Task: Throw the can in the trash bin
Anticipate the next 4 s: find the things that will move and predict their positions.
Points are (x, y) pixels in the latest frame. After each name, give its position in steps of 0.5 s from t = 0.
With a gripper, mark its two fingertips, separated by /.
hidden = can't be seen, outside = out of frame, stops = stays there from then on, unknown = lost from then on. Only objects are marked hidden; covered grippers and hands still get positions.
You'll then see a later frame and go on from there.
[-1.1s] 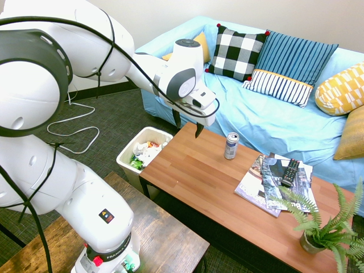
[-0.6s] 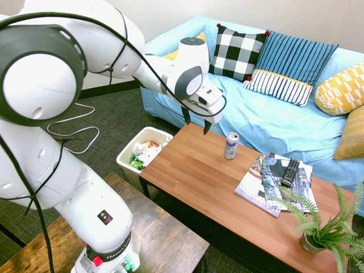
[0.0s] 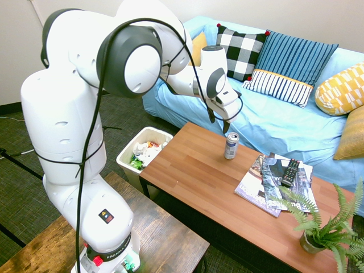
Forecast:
silver and blue drink can: (231, 146) (231, 146) (231, 146) (231, 146) (231, 146) (231, 145) (213, 120) (167, 110) (150, 122)
gripper: (225, 131)/(214, 121) (232, 136)/(222, 126) (234, 139)/(226, 130) (235, 146)/(227, 137) (236, 148)/(228, 138) (236, 146)/(229, 138) (220, 116)/(215, 112) (169, 104)/(164, 102) (149, 119)/(144, 117)

